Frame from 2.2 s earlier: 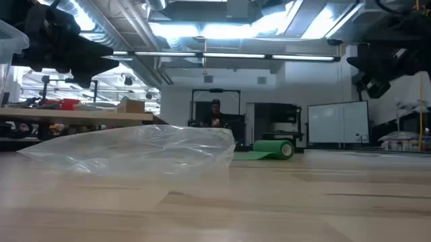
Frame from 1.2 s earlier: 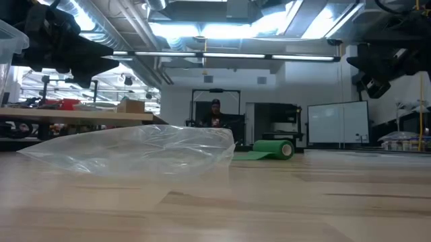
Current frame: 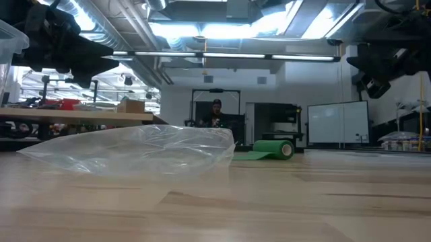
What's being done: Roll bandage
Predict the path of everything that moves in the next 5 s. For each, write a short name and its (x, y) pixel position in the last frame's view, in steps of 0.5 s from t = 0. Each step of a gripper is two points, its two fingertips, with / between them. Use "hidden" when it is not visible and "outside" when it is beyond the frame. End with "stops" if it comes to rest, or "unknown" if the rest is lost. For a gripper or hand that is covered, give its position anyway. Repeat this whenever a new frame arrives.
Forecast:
robot's left gripper: (118, 64)/(113, 54) (118, 64)/(113, 55) (118, 64)/(113, 55) (118, 64)/(113, 55) (118, 64)/(113, 55) (118, 64)/(113, 54) (118, 64)/(113, 55) (118, 64)/(113, 54) (118, 64)/(113, 55) (121, 61)/(119, 50) (120, 39)/(116, 29)
robot's right gripper: (363, 43)/(348, 64) (363, 43)/(348, 64) (363, 43)/(348, 64) (363, 43)/(348, 64) (362, 42)/(347, 63) (353, 44)/(342, 64) (353, 43)/(342, 63) (340, 47)/(334, 65) (320, 34)/(316, 51) (289, 77)/(293, 83) (280, 98)/(287, 103)

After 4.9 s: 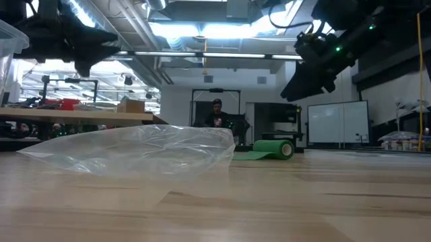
green bandage roll: (265, 151) (265, 151) (265, 151) (265, 151) (265, 151) (265, 151) (265, 151) (265, 151) (257, 151) (244, 151) (245, 151)
robot's left gripper: (120, 45)/(117, 35) (131, 34)/(131, 33) (157, 52)/(157, 52) (166, 80)/(166, 80) (169, 85)/(169, 85) (169, 85)/(169, 85) (169, 85)/(169, 85) (169, 85)/(169, 85) (168, 85)/(168, 85) (168, 85)/(168, 85) (162, 89)/(162, 89)
robot's right gripper: (280, 97)/(287, 101) (281, 101)/(288, 106) (284, 109)/(288, 112) (288, 132)/(288, 132) (291, 139)/(291, 139) (295, 142)/(295, 142) (293, 141)/(293, 141) (287, 138)/(287, 138) (275, 157)/(275, 157) (258, 142)/(258, 142) (252, 113)/(252, 113)

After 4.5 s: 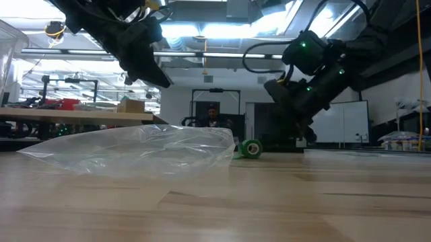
green bandage roll: (244, 151) (245, 151) (246, 151) (246, 150) (245, 150) (245, 150) (242, 150) (234, 150) (227, 149) (223, 149) (215, 149)
robot's left gripper: (168, 85)/(168, 85) (162, 89)/(162, 89) (186, 113)/(186, 113) (198, 143)/(198, 143) (180, 159)/(180, 159) (176, 161)/(176, 161) (172, 162)/(172, 162) stops
robot's right gripper: (258, 142)/(258, 142) (252, 113)/(252, 113) (258, 115)/(258, 115) (276, 135)/(276, 135) (279, 139)/(280, 139) (280, 151)/(280, 151) (265, 155)/(265, 155) (233, 124)/(233, 124) (253, 133)/(253, 133) (236, 149)/(236, 149) (222, 139)/(222, 139)

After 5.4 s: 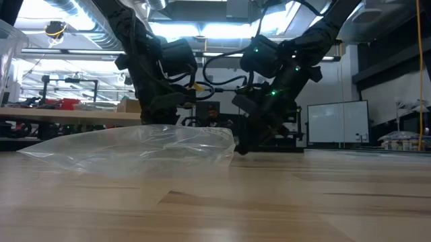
green bandage roll: (215, 149) (205, 149) (205, 149) (209, 149) (210, 149) (197, 149) (193, 149) stops
robot's left gripper: (164, 165)/(164, 165) (164, 165)/(164, 165) (164, 165)/(164, 165) (164, 165)/(164, 165) (164, 165)/(164, 165) (161, 164)/(161, 165) (158, 146)/(158, 146) (177, 126)/(177, 126) (181, 124)/(189, 119) (177, 136)/(189, 130) (182, 148)/(196, 141)
robot's right gripper: (240, 153)/(240, 153) (228, 143)/(228, 143) (211, 118)/(211, 118) (240, 137)/(240, 137) (235, 154)/(235, 154) (208, 132)/(208, 132) (216, 127)/(216, 127) (222, 127)/(223, 129) (223, 128)/(225, 131) (225, 131)/(227, 133) (227, 132)/(229, 135)

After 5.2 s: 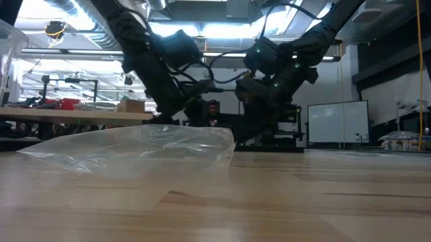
green bandage roll: (191, 149) (230, 149) (254, 150) (257, 150) (255, 150) (253, 150) (243, 150) (217, 150) (196, 149) stops
robot's left gripper: (193, 145)/(205, 137) (226, 151)/(238, 140) (256, 134)/(267, 123) (237, 119)/(244, 112) (167, 138)/(167, 138) (139, 152)/(140, 152) (139, 153)/(139, 153) (122, 152)/(122, 152) (104, 141)/(104, 141) (150, 145)/(150, 145) (183, 142)/(183, 142)
robot's right gripper: (237, 141)/(238, 143) (271, 158)/(273, 158) (296, 148)/(298, 148) (301, 149)/(302, 149) (284, 145)/(286, 146) (278, 143)/(278, 143) (259, 156)/(259, 156) (231, 135)/(231, 135) (246, 139)/(246, 139) (240, 135)/(240, 135) (237, 147)/(237, 147)

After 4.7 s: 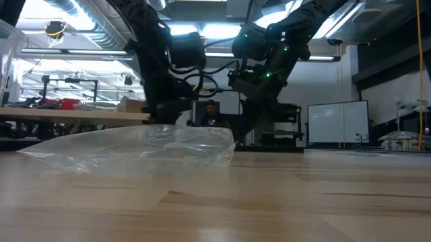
green bandage roll: (195, 149) (197, 149) (199, 149) (204, 149) (205, 149) (202, 149) (198, 149) (195, 149) stops
robot's left gripper: (172, 143)/(172, 143) (185, 142)/(185, 142) (201, 136)/(201, 136) (202, 136)/(202, 136) (172, 146)/(172, 146) (162, 150)/(162, 150) (154, 154)/(154, 154) (141, 160)/(141, 160) (133, 159)/(133, 159) (127, 158)/(127, 158) (126, 158)/(126, 158)
robot's right gripper: (239, 135)/(239, 135) (236, 151)/(236, 151) (228, 147)/(228, 147) (253, 158)/(253, 158) (245, 152)/(245, 152) (222, 129)/(222, 129) (208, 138)/(208, 138) (209, 149)/(209, 149) (214, 152)/(214, 152) (218, 155)/(218, 155) (226, 158)/(226, 158)

